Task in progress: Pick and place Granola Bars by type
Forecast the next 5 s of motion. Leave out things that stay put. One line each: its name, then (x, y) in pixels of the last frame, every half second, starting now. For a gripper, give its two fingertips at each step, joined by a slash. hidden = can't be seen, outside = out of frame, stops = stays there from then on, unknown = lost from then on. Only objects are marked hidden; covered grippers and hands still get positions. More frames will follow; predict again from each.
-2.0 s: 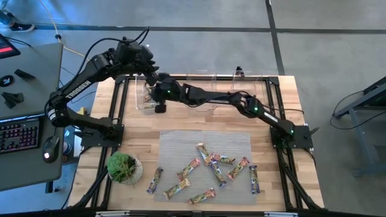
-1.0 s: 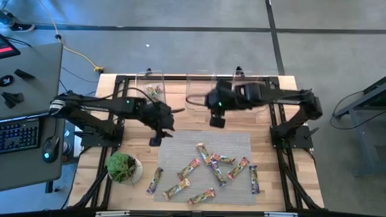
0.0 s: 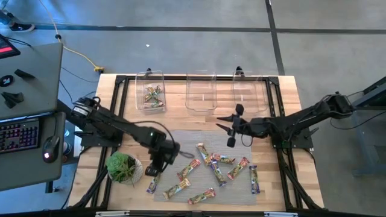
blue granola bar: (155, 180) (155, 180) (154, 180) (154, 180) (153, 180) (152, 180) (157, 177) (169, 164) (180, 132) (191, 101) (197, 90)
robot's left gripper: (163, 167)/(161, 172) (163, 168)/(162, 172) (161, 167)/(159, 172) (158, 167)/(157, 172) (158, 170)/(157, 174) (156, 170)/(156, 170) (165, 171)/(165, 171) (180, 157)/(180, 157) (197, 124)/(197, 124) (201, 86)/(201, 86) (200, 84)/(200, 84)

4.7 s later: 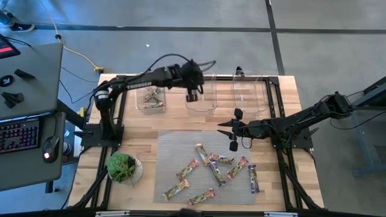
robot's left gripper: (200, 84)/(200, 84) (198, 86)/(198, 86) (195, 85)/(196, 87) (198, 76)/(199, 79) (198, 65)/(199, 69) (198, 67)/(199, 70) (199, 67)/(199, 70) (198, 66)/(199, 70) (198, 66)/(199, 70) (193, 65)/(194, 69) (194, 66)/(195, 69)
robot's right gripper: (217, 130)/(218, 126) (217, 130)/(218, 125) (217, 133)/(217, 129) (213, 147)/(212, 143) (212, 167)/(211, 163) (212, 163)/(211, 159) (213, 165)/(212, 162) (213, 165)/(213, 165) (211, 154)/(211, 154) (211, 157)/(210, 155) (209, 166)/(208, 162)

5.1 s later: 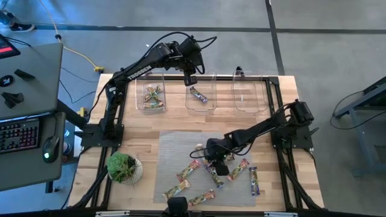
yellow granola bar: (203, 155) (202, 153) (206, 154) (210, 154) stops
robot's right gripper: (210, 167)/(208, 162) (209, 165)/(208, 160) (212, 167)/(211, 162) (209, 169)/(208, 165) (207, 169)/(206, 166) (211, 169)/(210, 166) (212, 175)/(211, 169) (213, 177)/(212, 172) (218, 175)/(217, 169) (218, 179)/(218, 174) (218, 178)/(218, 178)

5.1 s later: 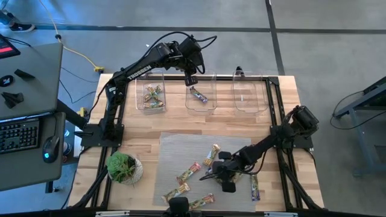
blue granola bar: (217, 176) (211, 131) (210, 92) (207, 91) stops
robot's left gripper: (195, 66)/(196, 69) (194, 63)/(194, 66) (182, 47)/(184, 50) (180, 49)/(182, 52) (181, 50)/(182, 53) (181, 50)/(182, 53) (182, 56)/(183, 58) stops
robot's right gripper: (218, 178)/(218, 177) (213, 140)/(213, 140) (208, 87)/(208, 87) (207, 95)/(207, 95) (204, 90)/(206, 87) (213, 115)/(213, 111) (252, 167)/(254, 163) (259, 174)/(260, 170) (255, 174)/(255, 170) (252, 178)/(252, 174) (252, 180)/(252, 180)

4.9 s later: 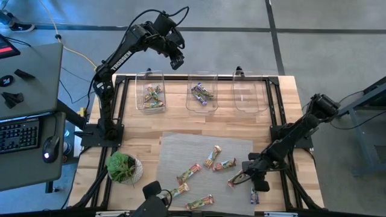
blue granola bar: (255, 190) (243, 189) (239, 189) (239, 189) (239, 189) (239, 190) (238, 190) (236, 192) (232, 192) (218, 147) (206, 107)
robot's left gripper: (183, 55)/(184, 57) (183, 55)/(184, 57) (183, 55)/(184, 57) (182, 56)/(183, 59) (182, 56)/(183, 59) (182, 56)/(183, 59) (182, 56)/(183, 59) (182, 56)/(183, 59) (193, 72)/(193, 75) (191, 71)/(191, 75) (188, 74)/(188, 78)
robot's right gripper: (252, 180)/(252, 180) (245, 182)/(245, 182) (220, 147)/(220, 147) (226, 150)/(226, 147) (230, 182)/(231, 178) (240, 186)/(243, 183) (241, 183)/(244, 181) (233, 188)/(235, 185) (229, 190)/(230, 188) (215, 154)/(215, 154) (213, 81)/(213, 81)

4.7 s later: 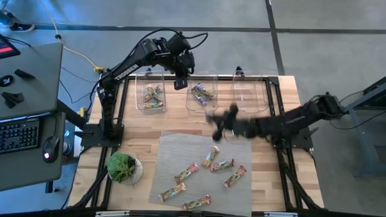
blue granola bar: (210, 117) (203, 100) (199, 90) (199, 89) stops
robot's left gripper: (189, 73)/(190, 76) (189, 74)/(189, 77) (189, 73)/(190, 76) (189, 77)/(189, 80) (182, 89)/(183, 92) (179, 124)/(179, 127) (183, 161)/(183, 164) (186, 165)/(186, 167) (186, 169)/(187, 173) (191, 170)/(193, 177) (190, 168)/(193, 176)
robot's right gripper: (209, 117)/(209, 116) (209, 84)/(209, 84) (201, 85)/(202, 84) (202, 86)/(204, 84) (200, 81)/(203, 77) (223, 96)/(226, 91) (225, 122)/(227, 117) (226, 124)/(228, 119) (227, 123)/(228, 118) (227, 126)/(228, 120) (226, 128)/(227, 122)

